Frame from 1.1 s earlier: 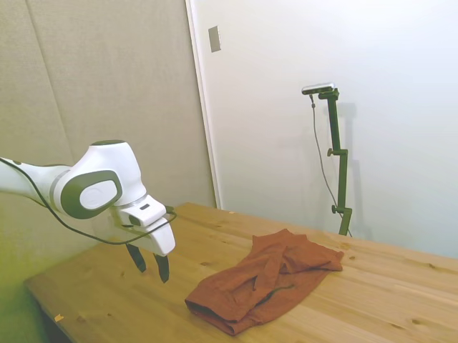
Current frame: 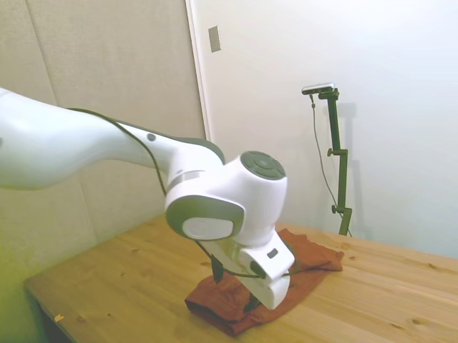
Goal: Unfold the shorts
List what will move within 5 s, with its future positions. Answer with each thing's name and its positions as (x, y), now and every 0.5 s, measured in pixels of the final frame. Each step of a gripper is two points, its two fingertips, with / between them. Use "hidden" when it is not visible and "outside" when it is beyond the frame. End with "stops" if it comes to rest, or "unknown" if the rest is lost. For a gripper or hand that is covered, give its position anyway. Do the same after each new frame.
rust-orange shorts: (262, 280) (262, 280) (262, 280) (261, 280) (260, 280) (258, 278) (249, 277) (242, 277) stops
gripper: (247, 311)/(222, 283) (252, 319)/(229, 290) (247, 319)/(225, 290) (242, 314)/(225, 293) (237, 311)/(231, 303) (224, 273)/(224, 273) (183, 240)/(183, 240) (168, 256)/(167, 255) (186, 225)/(173, 218) (267, 259)/(246, 243) (290, 269)/(278, 247)

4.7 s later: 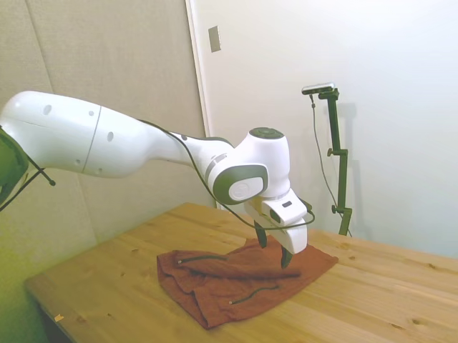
gripper: (284, 265)/(264, 246) (298, 274)/(286, 251) (305, 279)/(294, 257) (298, 276)/(287, 254) (295, 274)/(289, 260) (293, 265)/(290, 260) (266, 227)/(266, 227) (238, 205)/(238, 205) (219, 203)/(219, 203) (216, 197)/(212, 195) (222, 209)/(211, 203)

